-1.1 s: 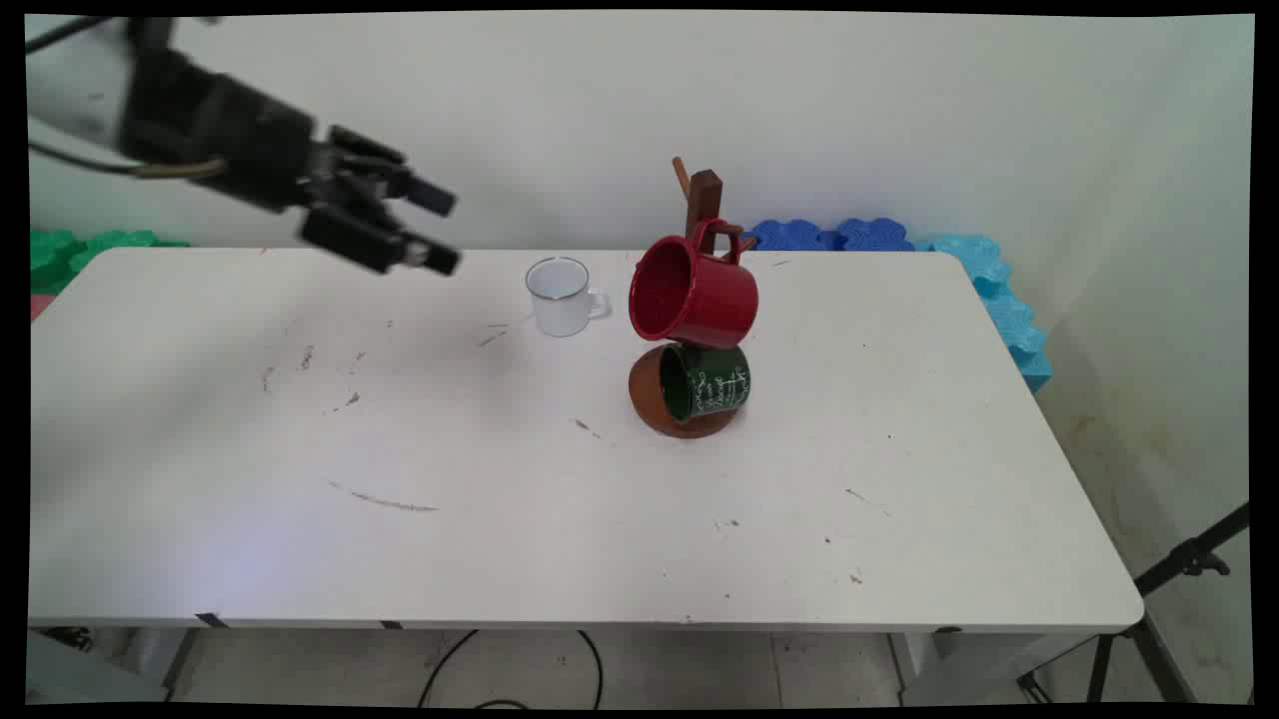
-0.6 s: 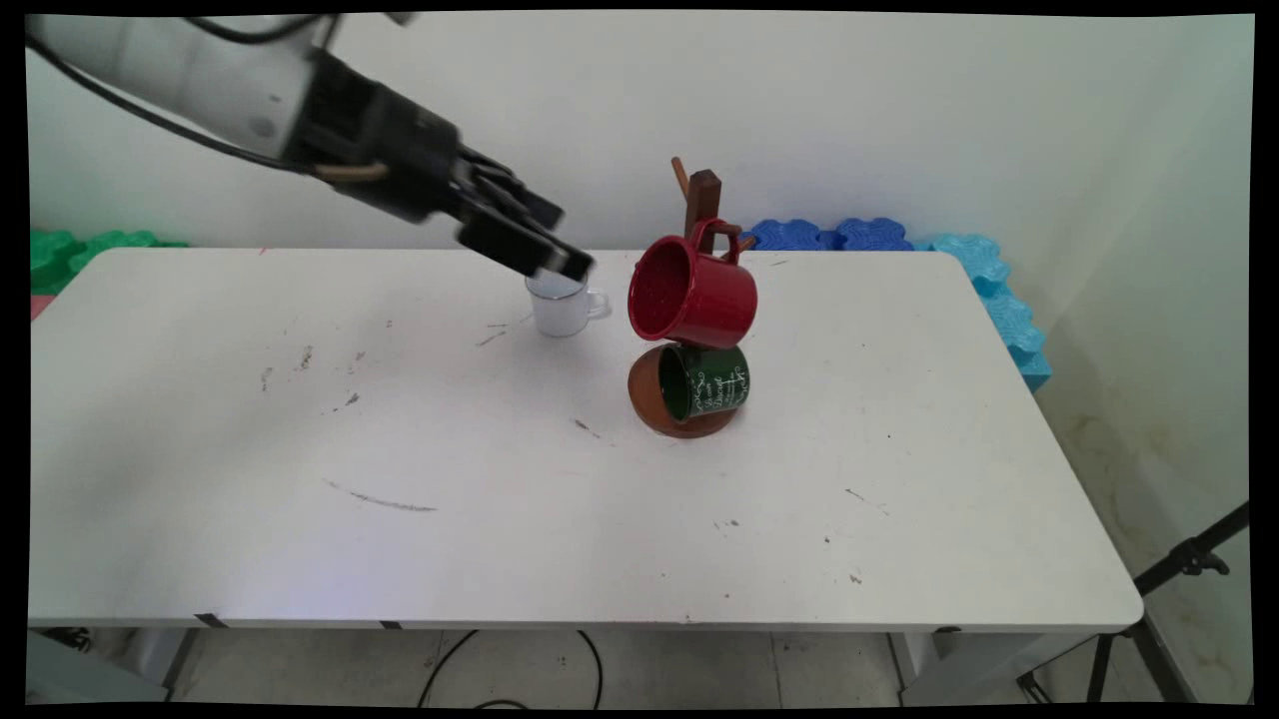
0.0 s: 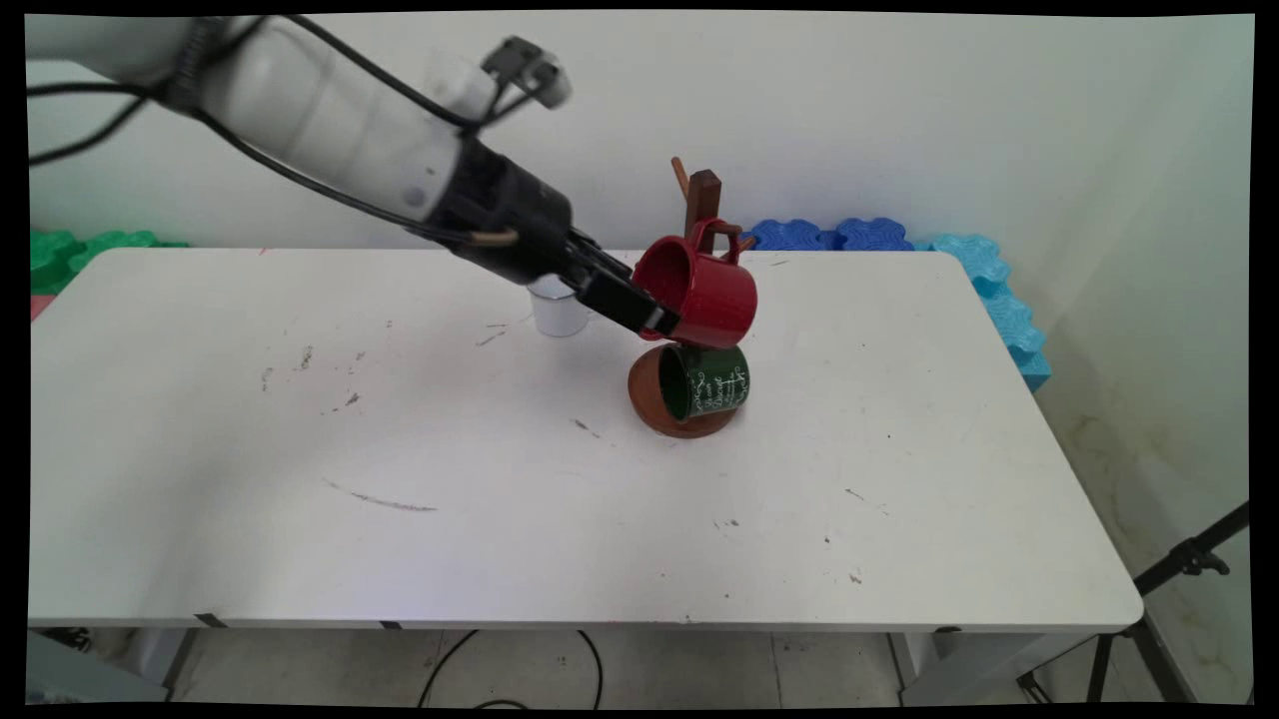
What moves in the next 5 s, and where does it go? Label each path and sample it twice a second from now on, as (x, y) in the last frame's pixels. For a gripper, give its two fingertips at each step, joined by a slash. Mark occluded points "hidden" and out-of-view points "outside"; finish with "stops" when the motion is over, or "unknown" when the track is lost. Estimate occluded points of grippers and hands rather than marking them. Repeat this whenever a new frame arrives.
red mug: (695, 290) (695, 290) (695, 290) (702, 290) (712, 291) (725, 290) (738, 288) (645, 290) (543, 298) (478, 317) (473, 335)
robot gripper: (674, 326)/(643, 282) (709, 337)/(680, 297) (741, 341)/(711, 302) (751, 338)/(732, 316) (762, 337)/(747, 321) (776, 336)/(762, 320) (790, 334)/(776, 318) (685, 347)/(673, 329) (567, 358)/(561, 340) (485, 377)/(486, 359) (468, 391)/(472, 375)

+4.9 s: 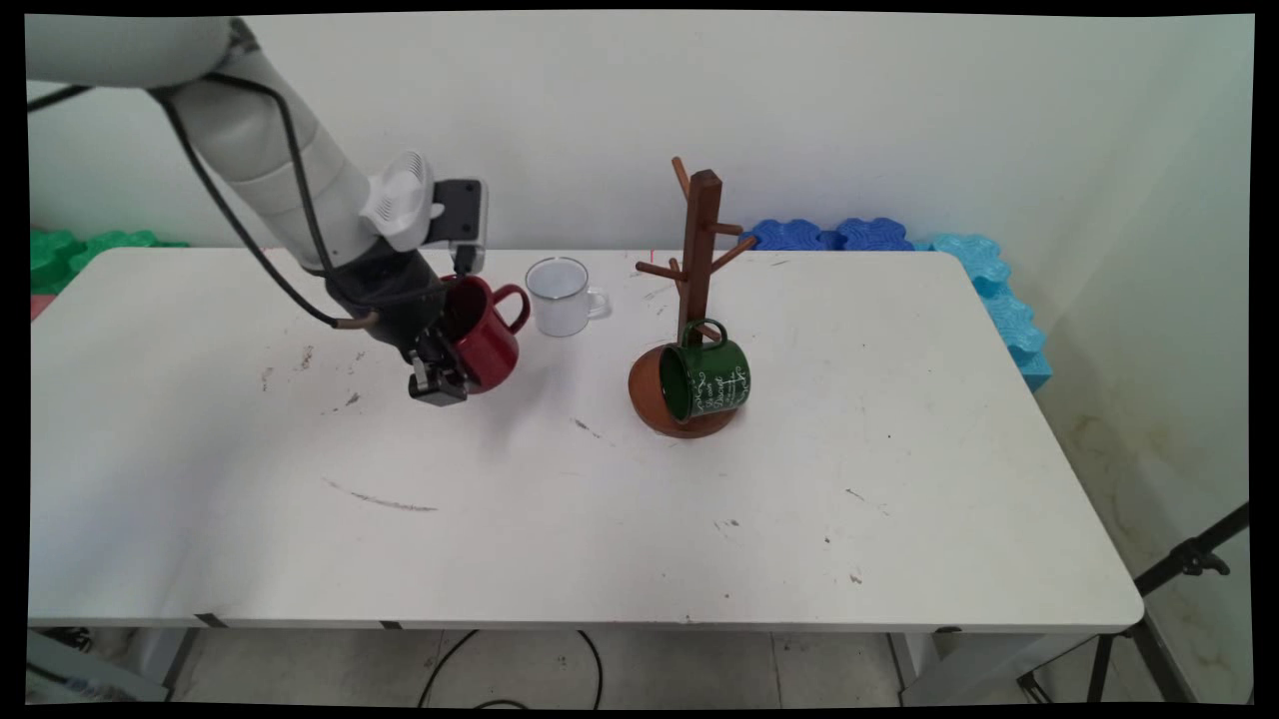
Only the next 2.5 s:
red mug: (470, 334) (494, 341) (511, 347) (527, 353) stops
robot gripper: (466, 391)/(470, 375) (482, 390)/(488, 375) (496, 390)/(502, 376) (509, 391)/(515, 377) (512, 402)/(527, 376) (514, 409)/(536, 375)

